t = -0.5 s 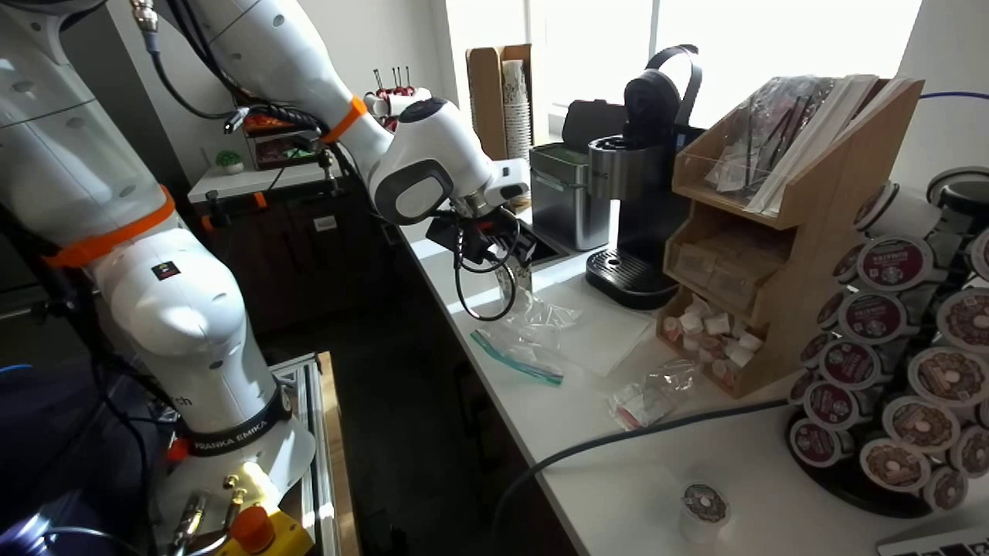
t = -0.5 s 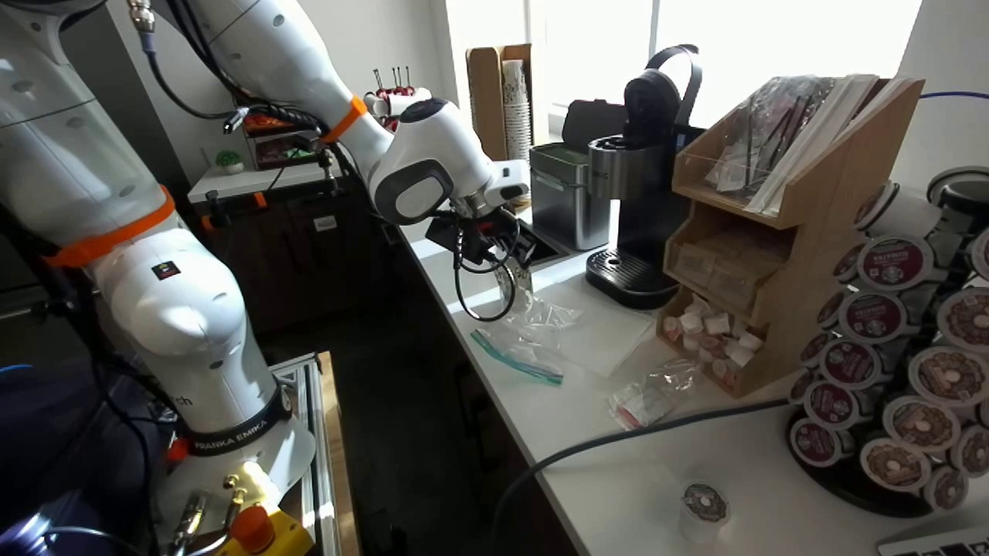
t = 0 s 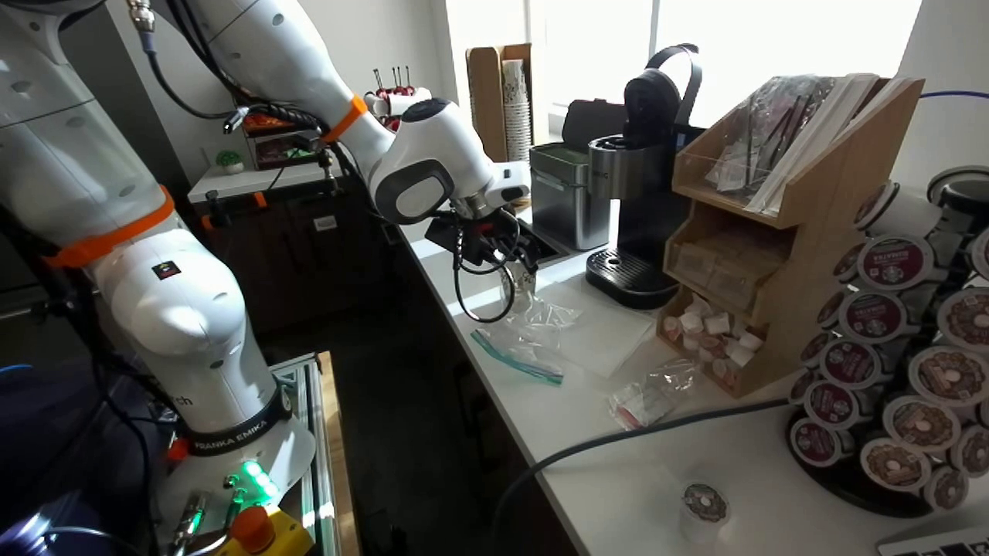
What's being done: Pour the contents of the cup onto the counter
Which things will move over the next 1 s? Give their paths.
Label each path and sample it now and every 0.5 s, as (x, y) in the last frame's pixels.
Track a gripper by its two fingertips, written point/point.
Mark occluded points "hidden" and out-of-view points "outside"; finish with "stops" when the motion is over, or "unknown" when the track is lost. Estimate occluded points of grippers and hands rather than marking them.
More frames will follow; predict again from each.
gripper: (533, 271)/(514, 262) (546, 253)/(513, 243) (551, 229)/(517, 223)

